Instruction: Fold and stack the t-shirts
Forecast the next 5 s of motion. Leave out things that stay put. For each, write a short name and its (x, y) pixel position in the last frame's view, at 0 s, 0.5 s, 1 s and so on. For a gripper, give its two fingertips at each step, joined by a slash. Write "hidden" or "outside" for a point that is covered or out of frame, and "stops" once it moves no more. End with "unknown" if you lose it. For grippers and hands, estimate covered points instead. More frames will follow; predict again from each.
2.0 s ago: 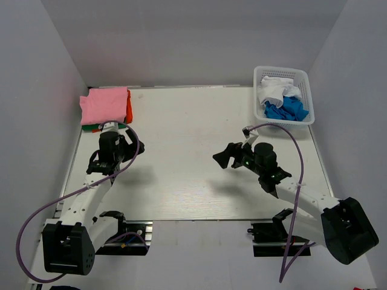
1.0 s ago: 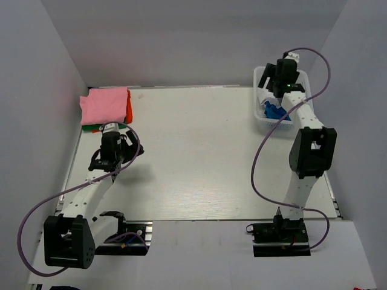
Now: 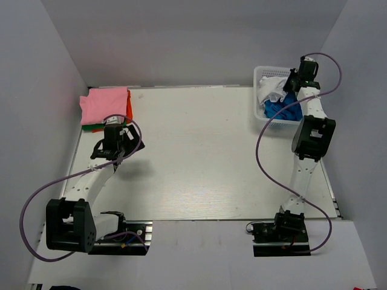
white t-shirt: (276, 89) (286, 52) (246, 56) (197, 86) (183, 129) (174, 156) (174, 156) (176, 155) (186, 152) (194, 150) (194, 150)
blue t-shirt: (286, 108) (286, 86) (262, 93) (221, 118) (203, 146) (191, 163) (191, 163) (197, 152) (227, 98) (253, 54) (277, 56)
robot's left gripper: (125, 151)/(142, 143) (123, 139)/(140, 131) (123, 133)/(140, 125) (123, 137)/(139, 127) (128, 150)/(144, 138) (136, 163)/(151, 152) (139, 163)/(154, 153) (139, 163)/(154, 153) (138, 159)/(154, 149) (137, 157)/(152, 147) (135, 155)/(151, 145)
robot's right gripper: (285, 87)/(286, 87) (308, 25)/(309, 25) outside (209, 55)/(209, 54) (194, 141)/(206, 133) (216, 139)/(233, 134) (219, 154)/(231, 149) (215, 145)/(215, 145) (229, 77)/(229, 77) outside outside

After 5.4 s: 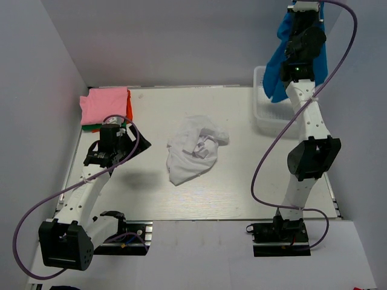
white t-shirt: (194, 150) (194, 150) (194, 150) (194, 150) (194, 150) (194, 146) (196, 128) (193, 121) (190, 144) (188, 152) (188, 151)
blue t-shirt: (296, 57) (288, 90) (285, 97) stops
robot's left gripper: (134, 153)/(150, 144) (135, 154)/(151, 145) (138, 155)/(154, 146) (164, 171)/(182, 168) (170, 179)/(178, 178) (172, 173)/(172, 173) (155, 131)/(155, 131) (120, 115)/(120, 115) (144, 121)/(144, 121) (139, 123)/(156, 117) (135, 133)/(154, 124)
robot's right gripper: outside (294, 67)/(294, 67) (283, 83)/(301, 85) (245, 83)/(264, 79) (216, 139)/(230, 133) (217, 134)/(217, 134) (244, 97)/(244, 97) (282, 88)/(282, 88) (256, 104)/(256, 104) (235, 109)/(253, 109) (238, 109)/(257, 109)

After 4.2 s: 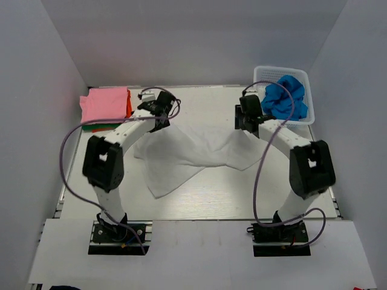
white t-shirt: (189, 152) (188, 151) (187, 150) (187, 150) (187, 150) (187, 150) (187, 150) (188, 145) (196, 137) (204, 135) (204, 141)
robot's left gripper: (140, 132)/(157, 125) (136, 124)/(154, 116) (135, 144)/(155, 135) (146, 182)/(164, 175) (150, 193)/(167, 186) (157, 194)/(157, 194) (156, 188)/(156, 188) (154, 180)/(154, 180) (146, 135)/(146, 135) (105, 98)/(105, 98) (59, 86)/(59, 86)
robot's right gripper: (239, 123)/(250, 123) (237, 107)/(256, 107) (239, 114)/(258, 115) (243, 126)/(261, 131) (244, 133)/(261, 140) (246, 144)/(263, 151) (249, 153)/(265, 160) (254, 153)/(254, 153) (265, 112)/(265, 112) (314, 72)/(314, 72) outside

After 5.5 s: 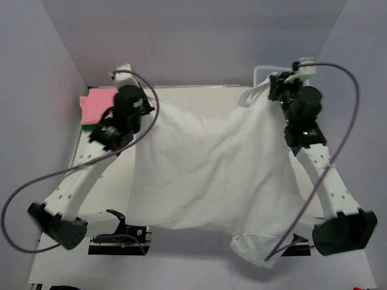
white t-shirt: (218, 173) (202, 176) (199, 171) (198, 174) (197, 180) (197, 182) (197, 178) (196, 171) (195, 166) stops
robot's left gripper: (144, 96)/(144, 96) (145, 125)/(145, 125) (143, 119)/(143, 119) (137, 130)/(137, 130) (123, 159)/(139, 151) (129, 146)/(146, 136) (135, 155)/(151, 147) (133, 147)/(147, 138) (122, 145)/(138, 132) (124, 199)/(134, 186) (129, 193)/(129, 193)
robot's right gripper: (272, 75)/(272, 75) (247, 110)/(247, 110) (247, 113)/(247, 113) (247, 144)/(247, 144) (236, 177)/(248, 180) (227, 152)/(244, 155) (225, 147)/(241, 151) (225, 130)/(241, 135) (227, 127)/(244, 130) (229, 164)/(246, 166) (229, 199)/(246, 198)

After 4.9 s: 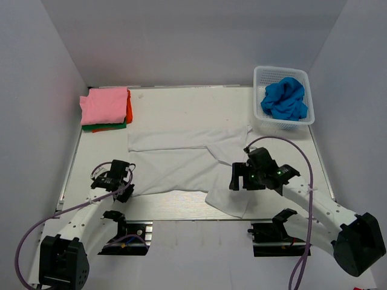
white t-shirt: (195, 166) (195, 166) (195, 165) (193, 160) (192, 154) (192, 150) (192, 150) (191, 150) (189, 153) (192, 157) (190, 157)
robot's left gripper: (129, 195)/(130, 194) (129, 192)/(129, 192) (129, 191)/(129, 191) (130, 176)/(130, 176) (129, 159)/(129, 159) (122, 154)/(133, 140) (128, 144)/(141, 131) (140, 158)/(155, 148) (178, 193)/(195, 187) (193, 207)/(212, 208) (168, 185)/(189, 184)
robot's right gripper: (230, 187)/(246, 187) (230, 215)/(246, 212) (235, 210)/(235, 210) (232, 171)/(232, 171) (239, 146)/(239, 146) (235, 129)/(240, 130) (228, 135)/(245, 138) (219, 147)/(235, 150) (193, 115)/(206, 114) (189, 116)/(202, 111) (193, 113)/(208, 108)

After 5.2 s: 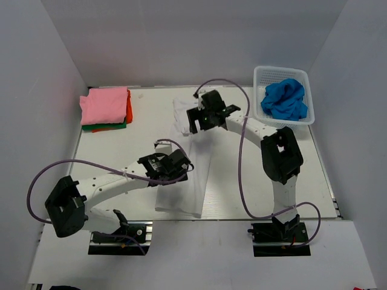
white t-shirt: (189, 158) (190, 153) (194, 143) (194, 143) (194, 143) (194, 140) (194, 126) (195, 124) stops
robot's left gripper: (161, 180)/(181, 176) (149, 177)/(167, 170) (157, 183)/(175, 178) (167, 192)/(179, 190) (173, 194)/(174, 194) (177, 180)/(177, 180) (179, 143)/(179, 143) (179, 127)/(179, 127) (168, 122)/(185, 117) (161, 143)/(178, 138) (169, 154)/(176, 153)
robot's right gripper: (191, 130)/(206, 125) (188, 133)/(204, 131) (189, 128)/(203, 125) (211, 182)/(226, 181) (211, 197)/(215, 196) (206, 181)/(206, 181) (211, 142)/(211, 142) (213, 128)/(213, 128) (204, 121)/(219, 122) (208, 142)/(222, 143) (207, 154)/(217, 155)

